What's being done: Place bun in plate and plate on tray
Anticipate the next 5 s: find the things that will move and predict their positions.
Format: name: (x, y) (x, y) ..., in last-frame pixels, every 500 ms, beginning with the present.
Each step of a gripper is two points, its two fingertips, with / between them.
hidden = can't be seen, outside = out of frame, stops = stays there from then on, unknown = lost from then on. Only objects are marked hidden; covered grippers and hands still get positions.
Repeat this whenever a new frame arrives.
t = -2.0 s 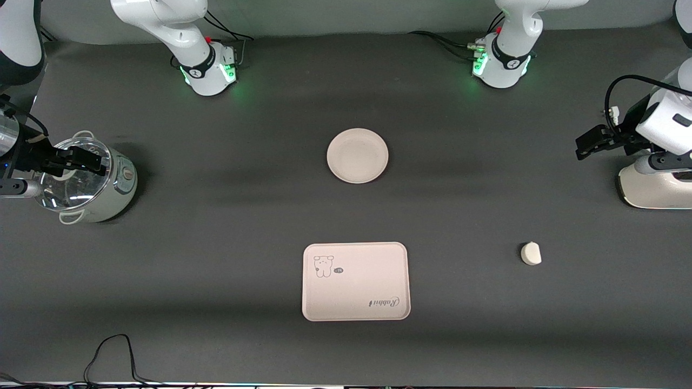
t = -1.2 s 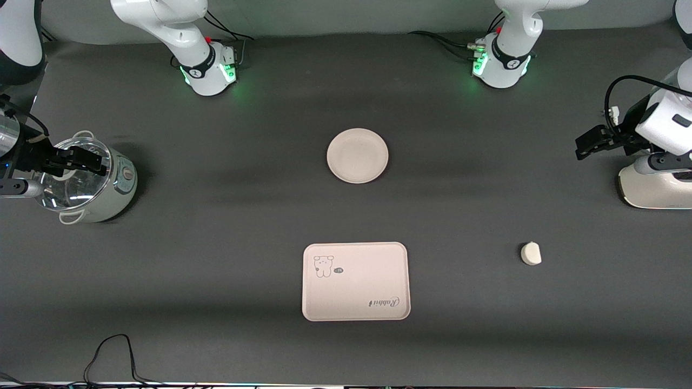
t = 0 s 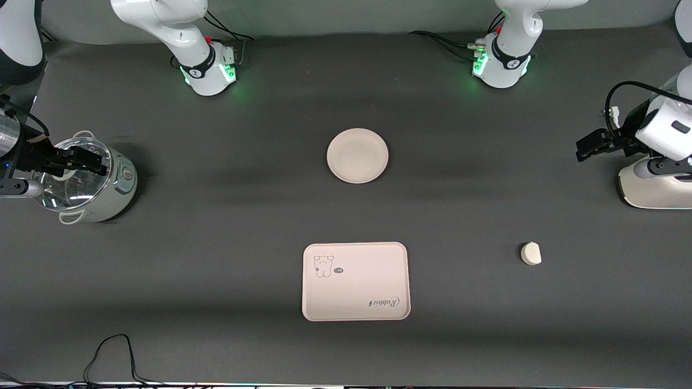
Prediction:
small white bun: (531, 254) (531, 254) (531, 254) (531, 254) (532, 254) (534, 253) (535, 253) (535, 240) (531, 212) (528, 185) hidden
robot's left gripper: (580, 158)/(624, 153) (558, 181)/(596, 176) (527, 207)/(559, 204) (515, 229)/(544, 226) (513, 246)/(542, 244) (512, 250)/(540, 247) (520, 250)/(530, 249) (552, 231)/(557, 230) (593, 185)/(601, 185) (533, 176)/(540, 175) (432, 155)/(438, 154)

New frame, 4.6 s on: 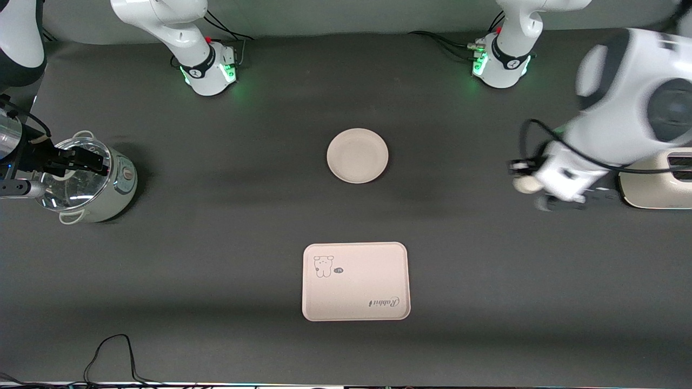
small white bun: (528, 182) hidden hidden hidden hidden hidden (354, 149) stops
robot's left gripper: (518, 174)/(525, 173) (424, 153)/(430, 152) (370, 137)/(375, 136) (347, 141)/(352, 140) (342, 148)/(354, 144) (352, 152)/(378, 140) (452, 197)/(484, 185) (553, 211)/(589, 202) (598, 204)/(639, 194) (585, 174)/(626, 166) (577, 166)/(617, 158)
robot's right gripper: (66, 173)/(105, 172) (66, 173)/(105, 172) (66, 173)/(105, 172) (66, 173)/(105, 172) (66, 173)/(105, 172) (67, 173)/(105, 172) (102, 170)/(142, 165) (202, 133)/(242, 129) (280, 97)/(317, 90) (288, 94)/(324, 84) (292, 118)/(324, 111)

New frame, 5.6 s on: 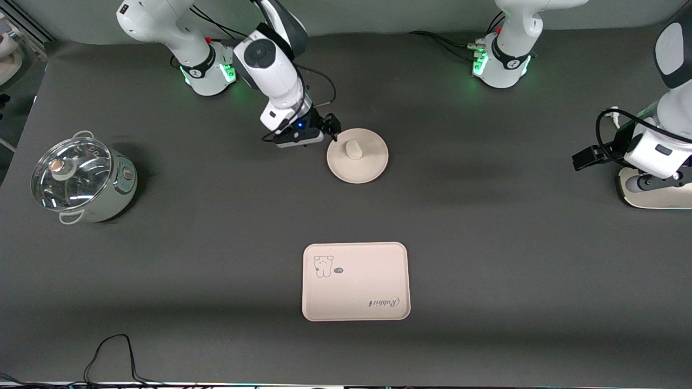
small white bun: (354, 149) (354, 149) (354, 149) (354, 149) (354, 152) (354, 156) (351, 154) (358, 192) (361, 232) (362, 269) (360, 274)
round cream plate: (358, 156) (358, 156) (358, 156) (358, 156) (357, 159) (356, 163) (354, 163) (360, 201) (362, 242) (362, 280) (361, 284)
robot's right gripper: (307, 144)/(334, 139) (313, 158)/(338, 155) (313, 161)/(338, 158) (316, 162)/(336, 160) (326, 163)/(328, 162) (327, 165)/(329, 164) (320, 160)/(321, 160) (325, 198)/(326, 198) (327, 251)/(329, 251) (328, 272)/(330, 272) (329, 277)/(331, 277)

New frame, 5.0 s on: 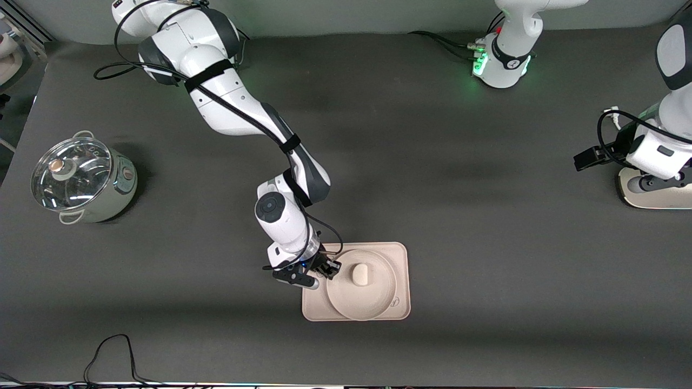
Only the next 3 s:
robot's right gripper: (329, 277)/(331, 277) (322, 273)/(340, 277) (283, 240)/(314, 248) (162, 193)/(199, 193) (91, 171)/(129, 169) (70, 171)/(109, 170) (62, 169)/(101, 168)

